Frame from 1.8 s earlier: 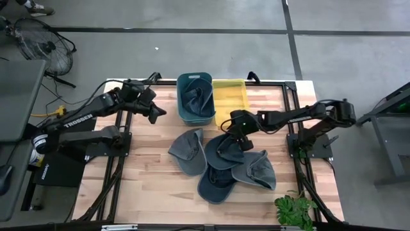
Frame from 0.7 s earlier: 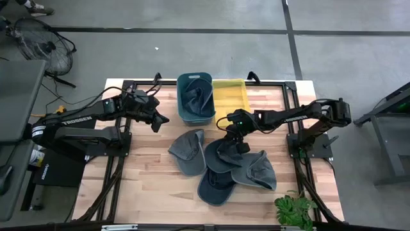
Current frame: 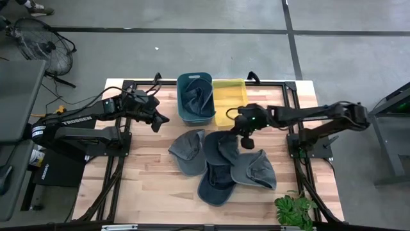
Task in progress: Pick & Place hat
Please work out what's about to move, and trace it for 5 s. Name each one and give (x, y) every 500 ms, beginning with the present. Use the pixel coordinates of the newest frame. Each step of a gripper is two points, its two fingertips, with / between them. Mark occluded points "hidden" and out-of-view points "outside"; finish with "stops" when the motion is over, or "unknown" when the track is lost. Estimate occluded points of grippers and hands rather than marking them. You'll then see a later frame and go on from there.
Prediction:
dark teal baseball cap: (221, 148) (211, 125) (215, 94) (216, 79) (212, 78) (206, 79) (201, 80) (199, 84) (198, 88) (196, 92) (194, 97)
robot's left gripper: (169, 120)/(169, 120) (180, 111)/(180, 111) (192, 107)/(193, 111) (199, 97)/(201, 106) (196, 91)/(200, 100) (191, 83)/(197, 91) (191, 90)/(192, 90) (190, 93)/(191, 93) (187, 91)/(188, 91) (182, 92)/(182, 92) (182, 97)/(184, 96)
robot's right gripper: (230, 132)/(230, 132) (228, 115)/(228, 114) (232, 90)/(232, 90) (235, 81)/(236, 81) (228, 80)/(229, 80) (219, 78)/(219, 78) (220, 81)/(220, 80) (218, 84)/(223, 80) (226, 89)/(231, 84) (225, 98)/(230, 92) (226, 99)/(230, 93)

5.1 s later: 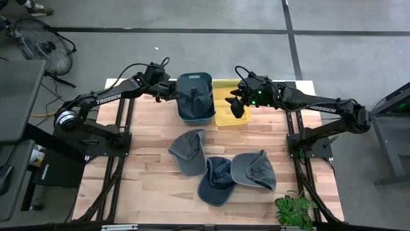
robot's left gripper: (182, 97)/(184, 95) (183, 92)/(187, 90) (183, 92)/(187, 91) (184, 90)/(184, 90) (186, 85)/(186, 85) (189, 91)/(190, 90) (188, 92)/(192, 91) (185, 91)/(189, 90) (176, 90)/(182, 88) (180, 88)/(184, 89) (179, 105)/(183, 107)
robot's right gripper: (226, 99)/(230, 93) (226, 99)/(230, 93) (226, 99)/(231, 93) (227, 98)/(231, 92) (227, 98)/(232, 92) (228, 99)/(233, 93) (228, 100)/(233, 93) (229, 100)/(234, 94) (229, 99)/(234, 93) (223, 111)/(227, 105) (230, 126)/(232, 120)

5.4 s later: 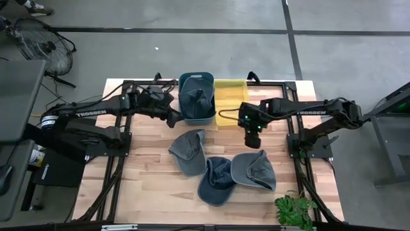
robot's left gripper: (181, 114)/(185, 118) (181, 123)/(185, 127) stops
robot's right gripper: (245, 139)/(246, 132) (257, 145)/(255, 138) (261, 146)/(258, 137) (262, 149)/(258, 139) (268, 156)/(263, 146) (262, 160)/(258, 151) (258, 162)/(254, 152) (258, 159)/(256, 154) (257, 158)/(257, 157) (258, 159)/(258, 158) (260, 161)/(260, 160)

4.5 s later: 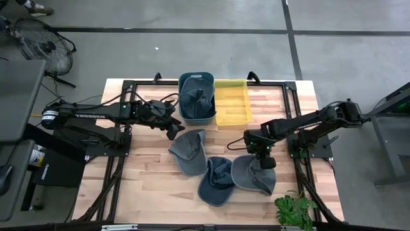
gray baseball cap: (254, 173) (255, 175) (256, 175) (254, 173) (249, 169) (249, 169) (243, 160) (234, 130) (236, 102) (239, 85) (243, 64)
robot's right gripper: (258, 159)/(258, 158) (260, 161)/(260, 160) (261, 160)/(260, 159) (261, 157)/(261, 156) (259, 153)/(258, 152) (259, 152)/(259, 152) (258, 145)/(257, 144) (253, 122)/(253, 120) (256, 97)/(257, 96) (257, 91)/(258, 90) (261, 70)/(262, 69)

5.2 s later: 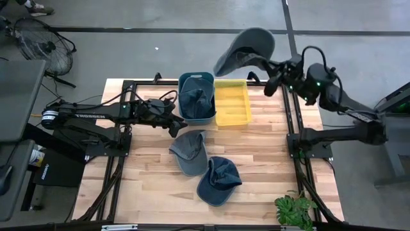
gray baseball cap: (246, 51) (236, 52) (233, 58) (234, 67) (236, 79) (235, 85) (234, 90) (233, 96) (233, 97) stops
robot's right gripper: (262, 62)/(263, 61) (251, 60)/(251, 59) (246, 67)/(246, 67) (248, 71)/(248, 71) (249, 80)/(249, 80) (246, 85)/(246, 85) (242, 91)/(243, 91) (244, 94)/(245, 94) (242, 96)/(243, 97) (241, 97)/(246, 97) (246, 88)/(253, 88)

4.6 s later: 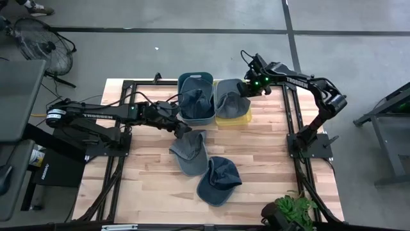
robot's left gripper: (188, 126)/(192, 129) (188, 126)/(192, 130) (188, 126)/(192, 130) (187, 125)/(192, 128) (187, 126)/(192, 129) (188, 130)/(193, 133) (189, 137)/(192, 140) stops
robot's right gripper: (240, 97)/(246, 97) (248, 85)/(254, 85) (252, 83)/(257, 80) (249, 99)/(251, 92) (247, 132)/(247, 124) (254, 159)/(251, 151) (249, 168)/(246, 158) (246, 181)/(242, 172) (239, 188)/(235, 179) (232, 191)/(229, 182) (232, 188)/(231, 187)

